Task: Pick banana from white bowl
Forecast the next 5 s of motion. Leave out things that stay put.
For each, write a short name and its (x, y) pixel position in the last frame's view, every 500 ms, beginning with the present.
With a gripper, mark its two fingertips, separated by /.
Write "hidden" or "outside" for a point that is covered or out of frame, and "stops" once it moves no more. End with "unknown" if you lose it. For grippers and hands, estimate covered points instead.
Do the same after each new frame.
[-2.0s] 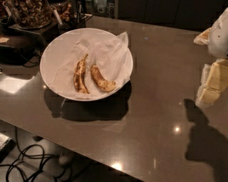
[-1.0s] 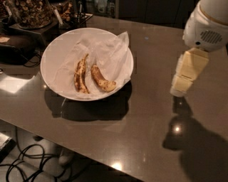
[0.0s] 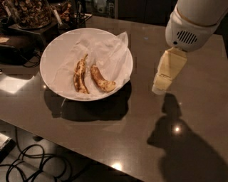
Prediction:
robot gripper: (158, 92)/(171, 41) (146, 102)/(159, 52) (140, 104)/(153, 52) (133, 102)/(147, 47) (123, 97)/(139, 38) (113, 95)/(127, 34) (110, 93)/(124, 33) (97, 88)/(113, 29) (92, 86)/(108, 31) (86, 82)/(107, 34) (81, 78)/(105, 37)

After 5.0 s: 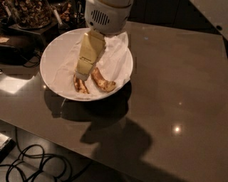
robot gripper: (81, 78)/(105, 37) (81, 80)/(107, 43) (81, 81)/(108, 50) (83, 82)/(107, 55) (84, 82)/(106, 61) (85, 83)/(105, 65) (86, 83)/(105, 68) (87, 82)/(104, 69) (89, 82)/(104, 72) (91, 82)/(103, 74) (92, 82)/(103, 75)

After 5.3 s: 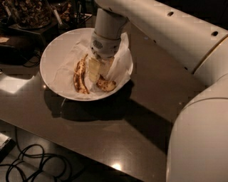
robot gripper: (93, 82)/(103, 75) (98, 81)/(109, 74) (99, 79)/(112, 69) (92, 78)/(112, 61) (86, 75)/(105, 56) (85, 75)/(103, 59) (86, 77)/(103, 62) (88, 78)/(103, 66) (89, 79)/(103, 69) (91, 80)/(103, 71) (94, 82)/(104, 75)

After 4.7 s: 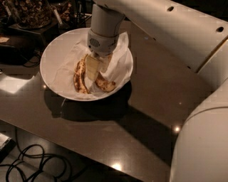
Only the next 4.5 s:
brown spotted banana: (102, 80) (101, 80) (100, 80) (101, 79) (103, 78) (104, 75) (105, 69) (106, 67) (107, 68) (108, 70)
robot gripper: (91, 80)/(103, 72) (94, 83)/(104, 76) (95, 86)/(107, 80) (97, 86)/(107, 78) (99, 84)/(107, 76) (100, 82)/(108, 73) (102, 76)/(110, 68) (103, 74)/(111, 65) (103, 76)/(112, 66) (103, 78)/(112, 68)

